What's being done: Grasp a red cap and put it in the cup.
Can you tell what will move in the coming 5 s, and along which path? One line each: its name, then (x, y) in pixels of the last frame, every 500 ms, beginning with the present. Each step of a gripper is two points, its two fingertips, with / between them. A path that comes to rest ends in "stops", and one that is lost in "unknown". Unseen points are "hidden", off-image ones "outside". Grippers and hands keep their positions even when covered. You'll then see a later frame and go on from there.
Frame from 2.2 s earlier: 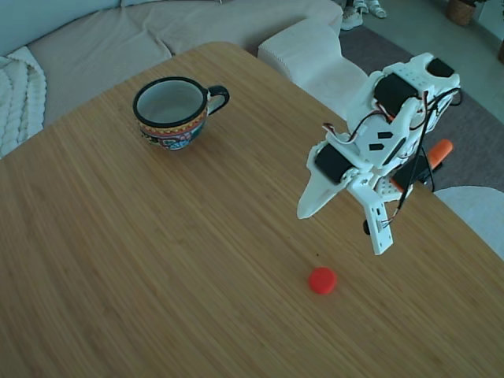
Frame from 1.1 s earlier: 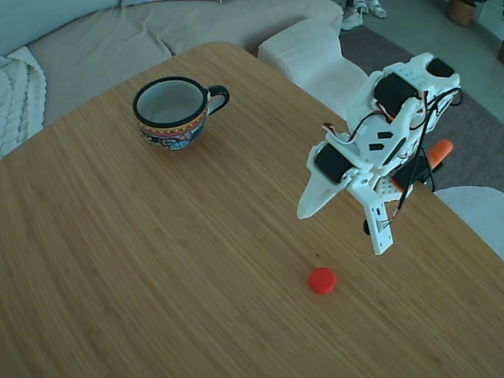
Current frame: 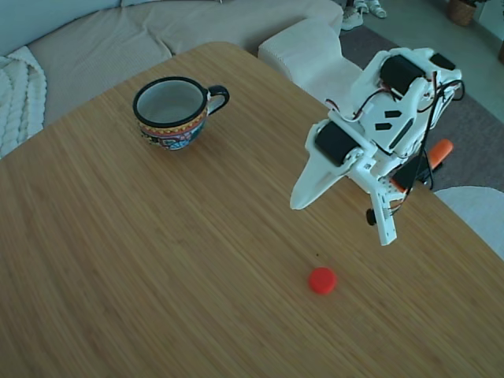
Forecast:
gripper: (295, 209)/(295, 209) (298, 210)/(286, 213) (332, 222)/(313, 247) (347, 241)/(334, 279) (339, 256)/(328, 294) (339, 254)/(327, 292) (337, 257)/(325, 294) (334, 264)/(320, 309) stops

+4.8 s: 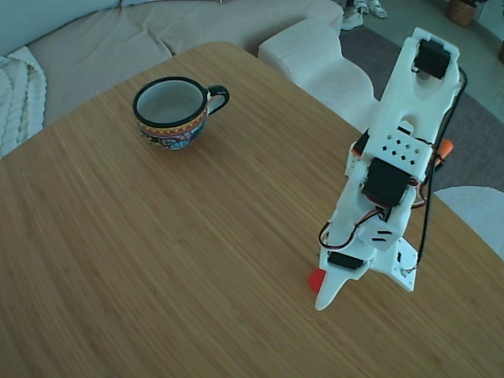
red cap: (322, 280) (322, 280) (322, 280) (322, 280) (323, 278) (323, 274) (317, 266) (300, 216) (284, 130) (269, 82) (245, 74)
gripper: (332, 265)/(319, 308) (331, 267)/(317, 310) (331, 267)/(317, 309) (328, 263)/(312, 304) (328, 264)/(314, 300) (326, 267)/(320, 282) (325, 268)/(320, 283) (301, 220)/(291, 230) (277, 116)/(264, 110) (268, 85)/(255, 77) (257, 65)/(244, 54)

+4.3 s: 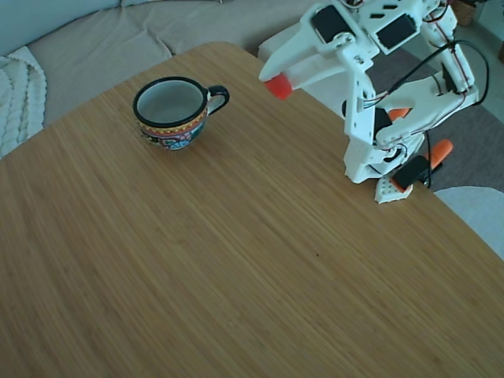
red cap: (278, 85) (254, 77) (230, 69) (206, 61) (202, 67) (200, 74) (198, 82) (189, 85) (173, 89) (167, 93) (162, 96)
gripper: (276, 90)/(263, 82) (261, 70)/(248, 60) (242, 67)/(229, 57) (208, 63)/(193, 54) (195, 89)/(180, 82) (192, 87)/(177, 81) (201, 88)/(186, 82) (191, 90)/(176, 83) (176, 93)/(160, 86) (168, 88)/(153, 80) (162, 94)/(146, 88)

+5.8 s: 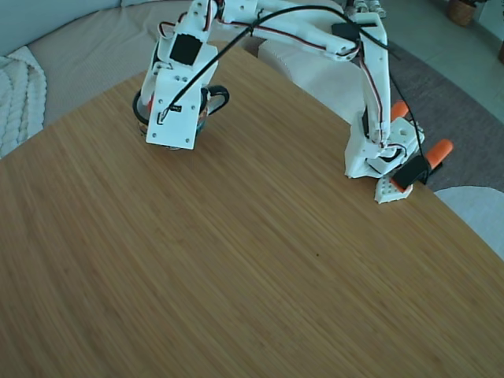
red cap: (159, 103) hidden hidden hidden hidden hidden hidden (172, 123) (176, 122) stops
gripper: (163, 106)/(147, 102) (163, 101)/(146, 96) (170, 87)/(154, 81) (171, 88)/(156, 83) (171, 88)/(139, 77) (168, 102)/(132, 93) (173, 115)/(132, 107) (209, 117)/(164, 110) (245, 135)/(203, 128) (265, 173)/(231, 172) (266, 190)/(236, 190)

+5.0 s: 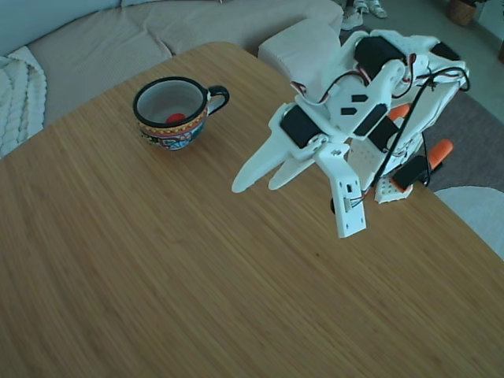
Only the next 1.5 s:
gripper: (266, 191)/(237, 192) (273, 210)/(247, 213) (276, 212)/(248, 210) (276, 211)/(248, 208)

